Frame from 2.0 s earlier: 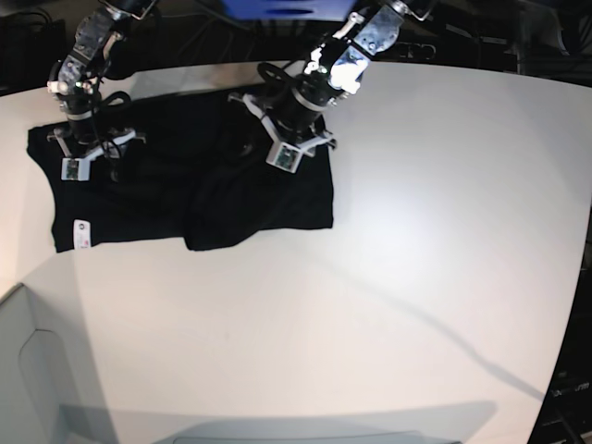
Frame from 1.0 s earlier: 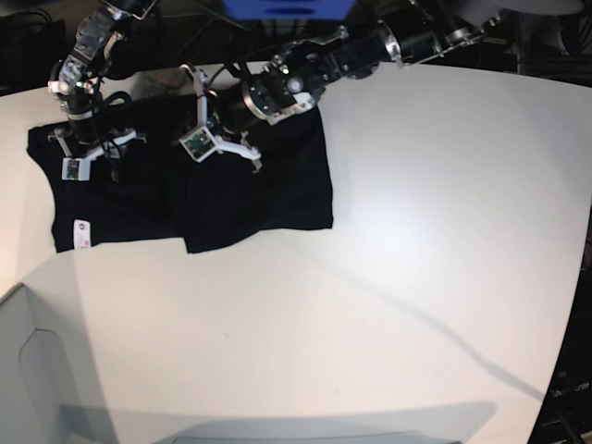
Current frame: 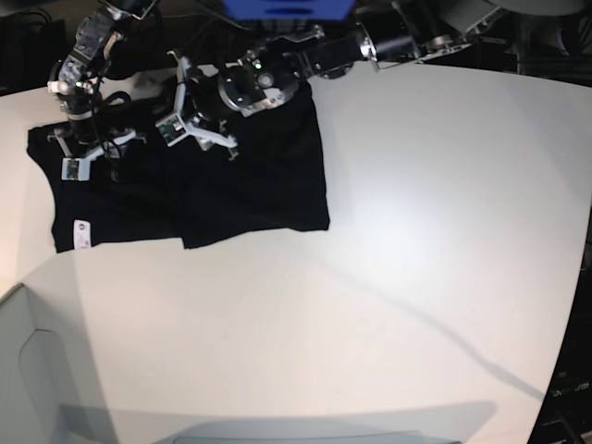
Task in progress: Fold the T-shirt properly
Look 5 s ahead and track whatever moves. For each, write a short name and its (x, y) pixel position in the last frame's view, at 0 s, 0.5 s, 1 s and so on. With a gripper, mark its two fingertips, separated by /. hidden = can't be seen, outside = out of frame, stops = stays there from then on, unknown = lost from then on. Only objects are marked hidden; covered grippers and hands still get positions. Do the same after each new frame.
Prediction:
black T-shirt with orange print: (183, 167) (185, 167) (186, 167) (189, 171) (192, 172) (203, 173) (233, 176) (253, 176) (260, 179) (263, 178) (265, 176)
robot's left gripper: (171, 138)/(159, 116) (275, 204)/(241, 184) (337, 200)/(306, 196) (338, 206)/(307, 203) (339, 208)/(308, 205) (340, 209)/(309, 205) (342, 209)/(310, 205) (342, 208)/(310, 204) (341, 210)/(309, 206) (385, 205)/(366, 206) (430, 203)/(419, 206)
robot's right gripper: (123, 180)/(99, 178) (109, 206)/(84, 205) (85, 217)/(57, 213) (73, 205)/(50, 198) (80, 198)/(76, 198) (93, 220)/(89, 220) (233, 226)/(228, 228) (287, 201)/(284, 204) (311, 213)/(308, 216) (315, 212)/(311, 215) (328, 202)/(310, 219)

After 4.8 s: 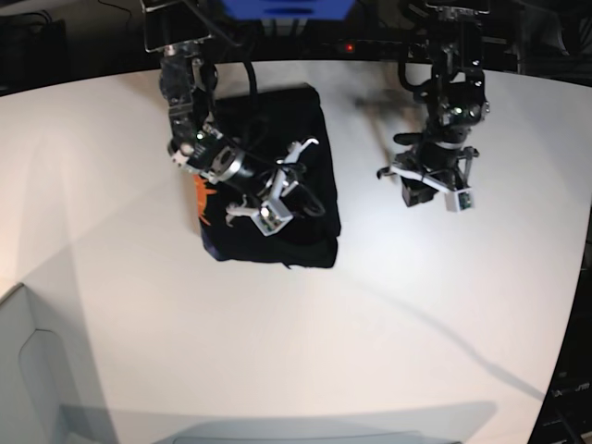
black T-shirt with orange print: (265, 178) (265, 175) (265, 176) (265, 176) (265, 176) (265, 176) (265, 176) (265, 176) (271, 170) (278, 161) (278, 160)
robot's left gripper: (421, 202)/(410, 204) (440, 204)/(429, 207) (450, 203)/(439, 207) (452, 205)/(441, 209) (491, 199)/(481, 204) (500, 189)/(490, 194) (501, 190)/(490, 195) (500, 188)/(490, 193) (499, 186)/(489, 191) (500, 186)/(489, 191) (537, 175)/(528, 181)
robot's right gripper: (321, 210)/(317, 214) (315, 210)/(287, 236) (279, 172)/(250, 193) (314, 109)/(295, 136) (302, 137)/(282, 163) (317, 119)/(300, 145) (324, 111)/(309, 141) (330, 155)/(315, 186) (329, 116)/(321, 148) (363, 97)/(357, 133) (321, 88)/(309, 120)

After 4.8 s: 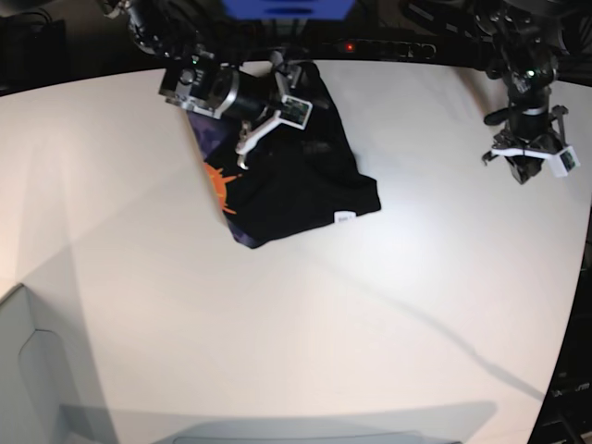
robot's right gripper: (324, 106)/(313, 140) (325, 73)/(316, 105) (296, 102)/(283, 133) (309, 93)/(309, 94) (326, 102)/(323, 111) (322, 105)/(312, 138) (313, 109)/(305, 136) (307, 113)/(303, 124) (335, 103)/(335, 105) (331, 96)/(330, 103) (330, 105)/(327, 133)

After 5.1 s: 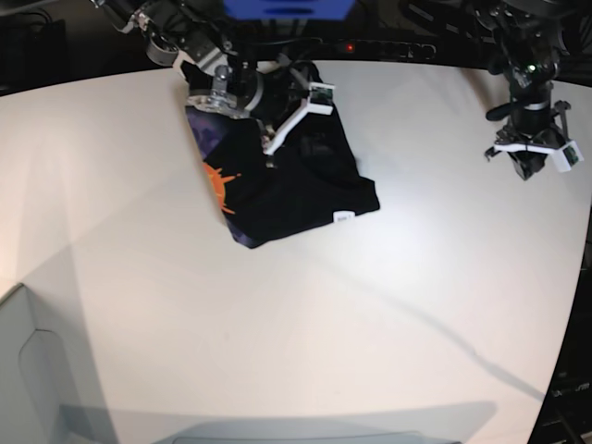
black T-shirt with orange print: (278, 160) (278, 160) (280, 159) (284, 155) (284, 155) (280, 161) (264, 186) (255, 189) (251, 188) (247, 187) (245, 188)
robot's left gripper: (536, 172)/(526, 178) (536, 172)/(526, 178) (536, 172)/(527, 179) (535, 173)/(526, 179) (491, 169)/(470, 182) (353, 150)/(331, 157) (322, 219)/(298, 224) (340, 201)/(314, 200) (282, 201)/(253, 195) (317, 207)/(290, 204) (402, 211)/(375, 213)
robot's right gripper: (325, 105)/(322, 132) (320, 115)/(320, 117) (340, 90)/(340, 92) (344, 84)/(344, 93) (338, 128)/(330, 161) (267, 214)/(248, 243) (226, 248)/(201, 272) (236, 211)/(209, 231) (229, 192)/(202, 210) (218, 190)/(190, 204) (208, 192)/(181, 205)

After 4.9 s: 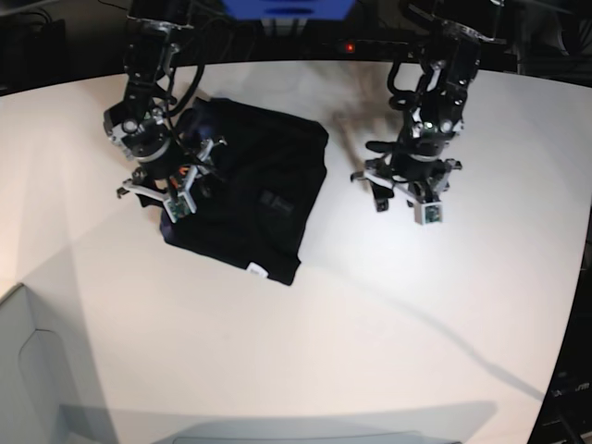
black T-shirt with orange print: (245, 188) (246, 188) (247, 189) (247, 189) (247, 189) (247, 189) (247, 189) (246, 189) (225, 197) (201, 191) (198, 193)
robot's left gripper: (406, 210)/(379, 213) (323, 209)/(294, 208) (365, 184)/(337, 184) (468, 186)/(447, 199) (470, 188)/(455, 205) (343, 158)/(325, 170) (368, 207)/(347, 218) (317, 211)/(295, 218) (273, 214)/(267, 214) (210, 243)/(208, 236) (202, 271)/(200, 238)
robot's right gripper: (208, 192)/(181, 205) (203, 202)/(174, 215) (203, 202)/(175, 216) (190, 209)/(160, 223) (195, 191)/(165, 205) (196, 186)/(166, 200) (163, 196)/(133, 207) (150, 198)/(113, 209) (140, 209)/(102, 218) (67, 222)/(30, 218) (53, 211)/(18, 204)

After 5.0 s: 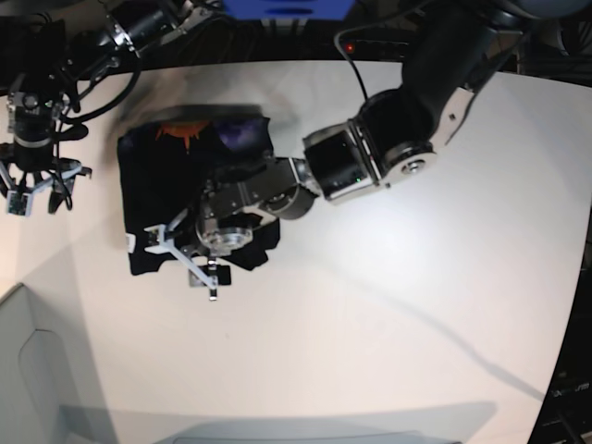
black T-shirt with orange print: (198, 193) (198, 193) (198, 193) (199, 194) (204, 195) (204, 196) (205, 197) (207, 198) (213, 197) stops
robot's left gripper: (202, 271)/(200, 238) (255, 335)/(234, 300) (403, 271)/(369, 270) (439, 269)/(407, 275) (359, 295)/(324, 294) (301, 288)/(261, 288) (272, 273)/(243, 269) (260, 293)/(257, 292) (294, 280)/(292, 280) (298, 270)/(293, 270) (439, 283)/(407, 292)
robot's right gripper: (53, 211)/(18, 204) (50, 214)/(15, 206) (105, 215)/(68, 216) (110, 183)/(105, 183) (134, 163)/(132, 163) (130, 179)/(129, 179) (148, 171)/(146, 171) (151, 168)/(149, 168) (151, 169)/(150, 170) (147, 174)/(145, 174) (170, 199)/(168, 199)

